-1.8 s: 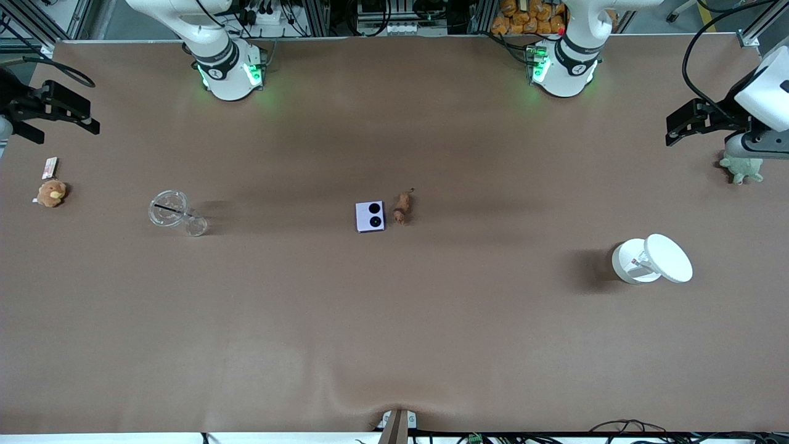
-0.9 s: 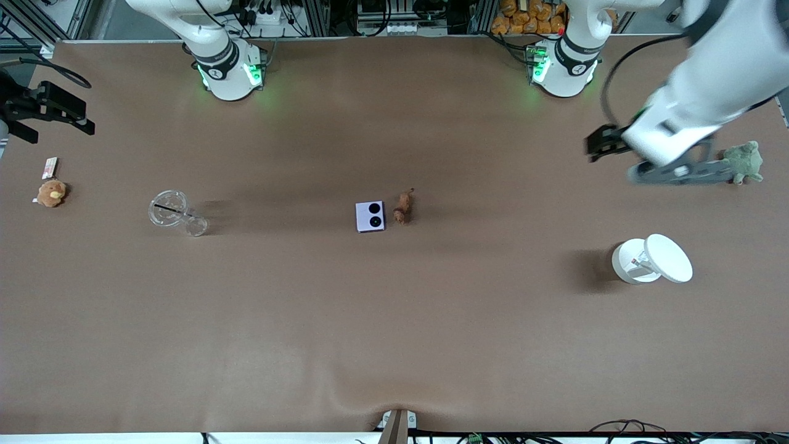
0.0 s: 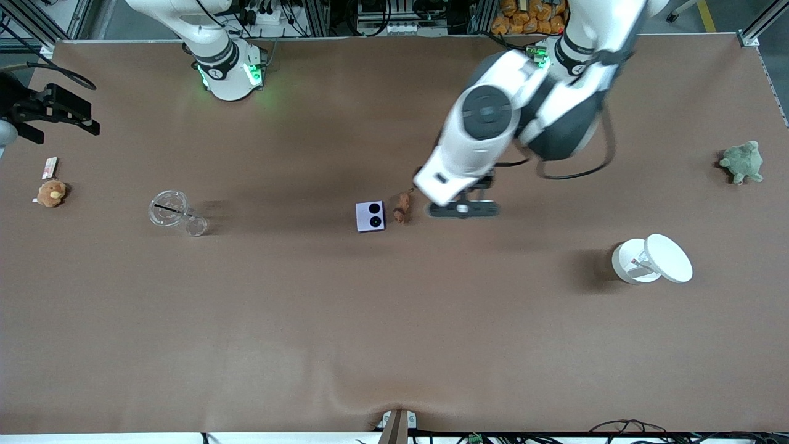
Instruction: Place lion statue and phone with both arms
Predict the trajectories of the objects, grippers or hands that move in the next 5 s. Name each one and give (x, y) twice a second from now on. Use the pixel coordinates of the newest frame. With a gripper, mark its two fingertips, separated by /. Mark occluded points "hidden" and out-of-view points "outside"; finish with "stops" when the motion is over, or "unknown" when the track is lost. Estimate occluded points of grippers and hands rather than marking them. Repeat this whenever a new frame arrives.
robot's left gripper: (426, 190)/(467, 190) (385, 196)/(420, 197) (383, 206)/(416, 207) (387, 208)/(419, 209) (396, 208)/(408, 208) (400, 220)/(413, 220) (483, 260)/(497, 256) (533, 278)/(547, 274) (558, 285)/(573, 281) (575, 286)/(589, 284) (579, 292)/(593, 291)
robot's right gripper: (46, 139)/(97, 131) (47, 139)/(99, 131) (48, 141)/(99, 132) (49, 141)/(100, 133) (64, 138)/(113, 128) (106, 176)/(148, 168) (109, 180)/(151, 172) (133, 182)/(175, 171) (165, 186)/(208, 181) (241, 205)/(280, 205) (286, 208)/(322, 211)

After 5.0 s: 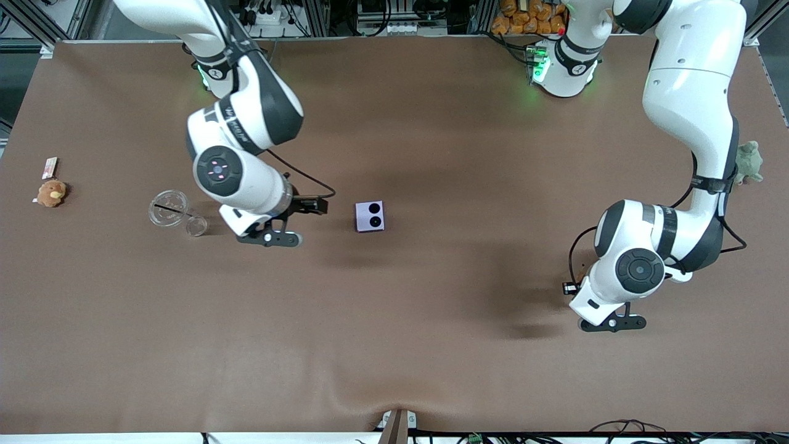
lavender folded phone: (370, 216) (370, 216) (370, 216) hidden hidden hidden hidden hidden (291, 223) (274, 223) (248, 222)
robot's left gripper: (579, 292)/(593, 291) (573, 278)/(587, 277) (572, 271)/(586, 270) (563, 270)/(598, 268) (567, 266)/(606, 264) (587, 242)/(633, 238) (598, 214)/(648, 210) (632, 183)/(684, 182) (652, 153)/(707, 156) (648, 144)/(703, 149) (650, 138)/(705, 143)
robot's right gripper: (284, 208)/(321, 211) (315, 210)/(349, 214) (334, 209)/(367, 210) (347, 211)/(379, 211) (354, 217)/(385, 216) (352, 220)/(383, 218) (355, 219)/(384, 216) (349, 217)/(375, 216) (292, 221)/(321, 223) (249, 220)/(276, 222) (234, 221)/(260, 223)

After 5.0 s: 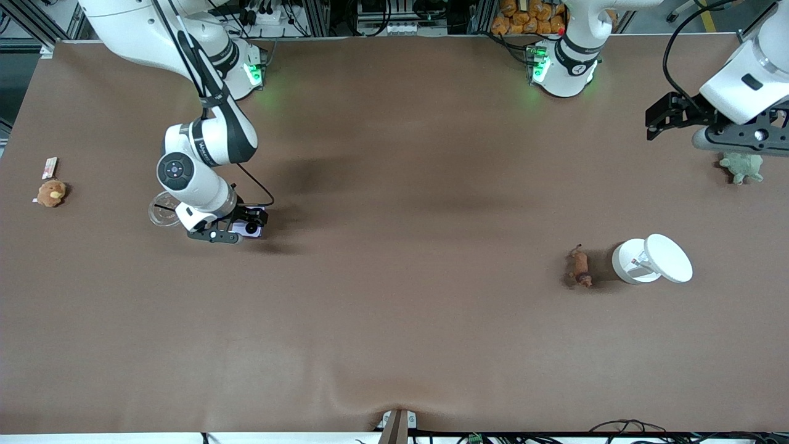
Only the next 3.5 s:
robot's right gripper: (234, 220)/(260, 223) (235, 221)/(260, 224) (233, 223)/(263, 226) (219, 218)/(253, 221) (165, 209)/(207, 213) (80, 175)/(128, 173) (24, 150)/(77, 147) (32, 125)/(85, 127)

